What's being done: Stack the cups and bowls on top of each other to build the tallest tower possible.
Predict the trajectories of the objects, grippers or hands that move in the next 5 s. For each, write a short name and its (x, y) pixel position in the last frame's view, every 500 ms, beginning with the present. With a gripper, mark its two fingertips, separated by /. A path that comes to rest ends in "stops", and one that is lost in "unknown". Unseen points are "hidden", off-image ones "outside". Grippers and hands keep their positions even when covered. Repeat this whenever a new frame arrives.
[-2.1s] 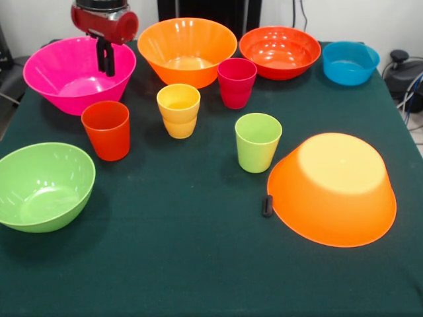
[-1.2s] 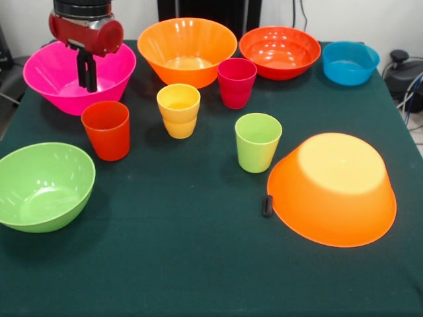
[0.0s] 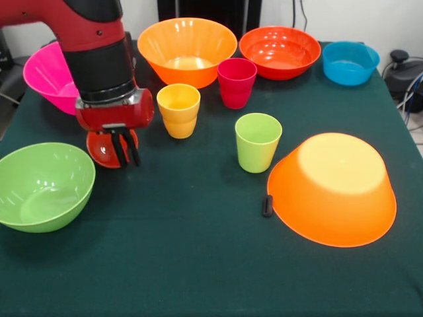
red-orange plastic cup: (112, 145) (123, 161) (127, 159) (136, 154) (143, 149) (148, 142) stops
gripper: (134, 166)/(134, 166) (155, 167)/(155, 167) (157, 168)/(157, 168) (151, 168)/(151, 168) (151, 168)/(151, 168) (148, 169)/(148, 169) (127, 157)/(127, 157) (98, 139)/(95, 139) (102, 139)/(72, 141) (102, 149)/(72, 151) (111, 157)/(82, 159)

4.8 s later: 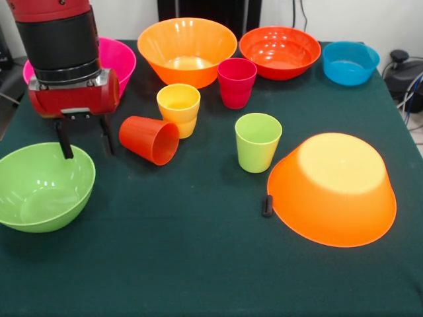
gripper: (109, 155)/(80, 158) (120, 161)/(92, 163) (129, 168)/(103, 171) (130, 175)/(102, 178) (119, 176)/(90, 179) (116, 176)/(88, 178) (113, 180)/(84, 182) (106, 188)/(78, 190) (113, 194)/(85, 196) (111, 196)/(97, 197) (90, 200)/(87, 200)

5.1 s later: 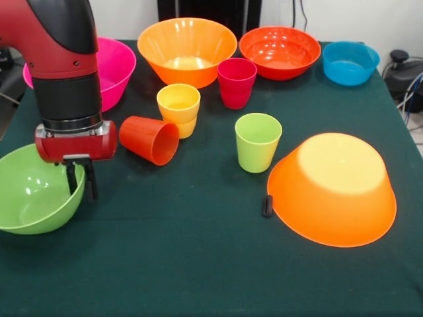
green plastic bowl: (33, 188) (46, 180) (71, 168) (82, 161) (80, 157) (76, 155) (72, 157) (68, 163) (77, 168) stops
gripper: (90, 199)/(87, 199) (97, 172)/(97, 172) (123, 144)/(123, 144) (131, 134)/(131, 134) (128, 130)/(128, 130) (124, 129)/(124, 129) (125, 133)/(125, 133) (115, 148)/(115, 148) (103, 151)/(103, 151) (103, 151)/(103, 151) (118, 155)/(118, 155)

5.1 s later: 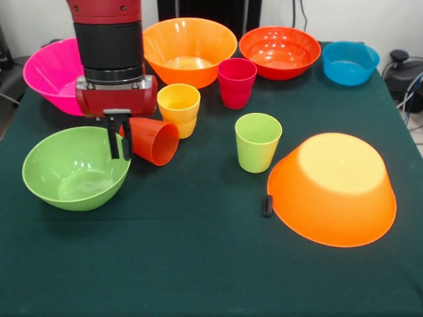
gripper: (126, 158)/(126, 158) (136, 165)/(136, 165) (95, 170)/(95, 170) (65, 157)/(65, 157) (19, 133)/(19, 133) (11, 117)/(11, 117) (17, 132)/(17, 132) (15, 139)/(15, 139) (9, 133)/(9, 133) outside outside

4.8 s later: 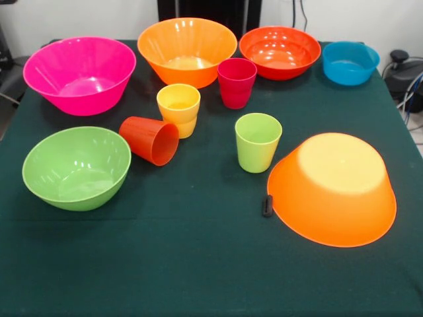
gripper: outside outside (23, 116)/(23, 116) (71, 121)/(71, 121) (86, 123)/(86, 123) (101, 125)/(77, 123) (103, 126)/(79, 123) (100, 128)/(76, 126) (87, 131)/(63, 128) (88, 136)/(62, 132) (72, 137)/(47, 132)

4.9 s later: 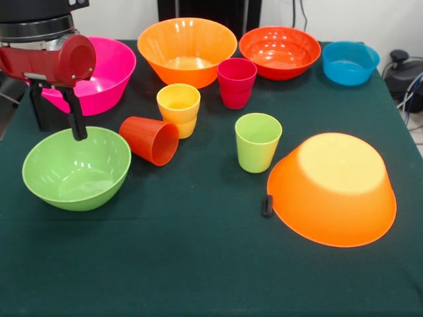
gripper: (78, 137)/(53, 133) (54, 137)/(30, 131) (52, 137)/(29, 131) (63, 145)/(40, 138) (72, 152)/(50, 146) (69, 162)/(47, 155) (74, 166)/(51, 159) (74, 166)/(52, 159) (73, 166)/(51, 159) (66, 162)/(44, 155) (43, 153)/(22, 146)

